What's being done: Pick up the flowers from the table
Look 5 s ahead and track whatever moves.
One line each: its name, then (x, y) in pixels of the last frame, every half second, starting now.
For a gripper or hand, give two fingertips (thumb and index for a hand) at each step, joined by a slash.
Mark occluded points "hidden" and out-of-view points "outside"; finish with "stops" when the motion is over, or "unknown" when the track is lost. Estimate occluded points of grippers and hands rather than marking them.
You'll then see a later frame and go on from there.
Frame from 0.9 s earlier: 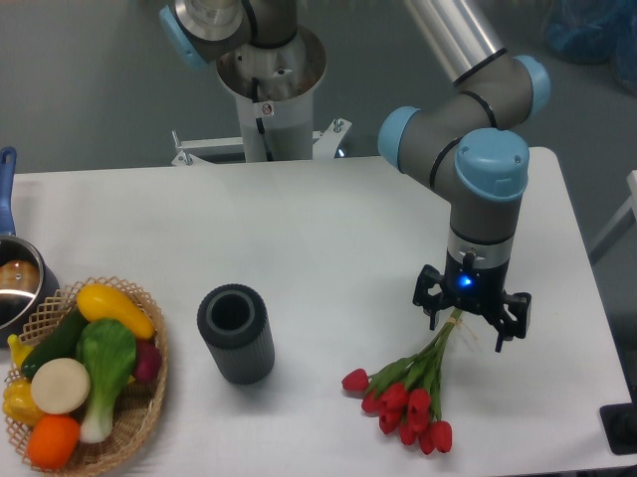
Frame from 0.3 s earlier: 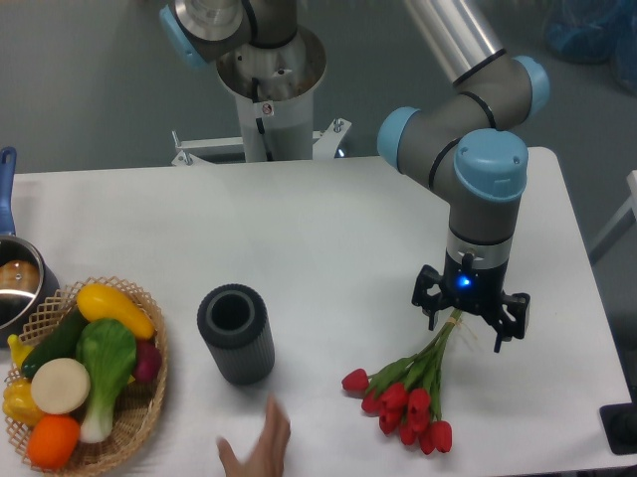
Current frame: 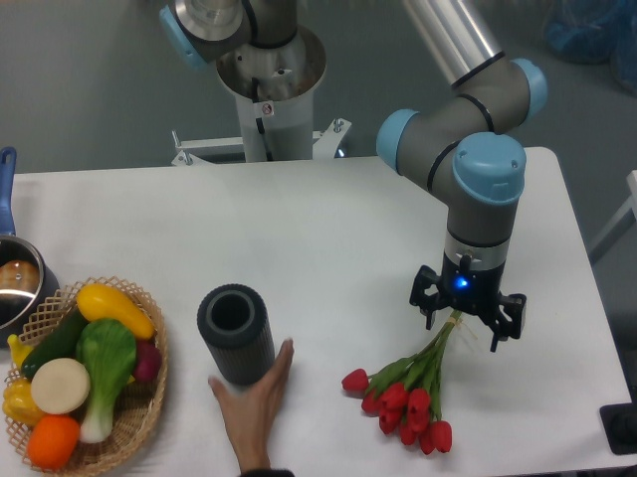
bunch of red tulips: (410, 392) (410, 392) (410, 392) (410, 392) (410, 392) (410, 392) (410, 392) (412, 393) (417, 397) (412, 413) (385, 416)
dark grey cylindrical vase: (236, 333) (219, 356) stops
human hand: (212, 381)/(289, 341) (197, 401)/(266, 355) outside outside outside outside outside outside outside outside outside
gripper: (493, 345)/(434, 325) (485, 343)/(429, 321) (473, 344)/(422, 319) (472, 356)/(421, 332) (460, 353)/(412, 328) (460, 353)/(412, 328) (454, 349)/(425, 334) (450, 346)/(434, 338) (452, 347)/(440, 341) (458, 367)/(445, 362) (434, 379)/(419, 372)

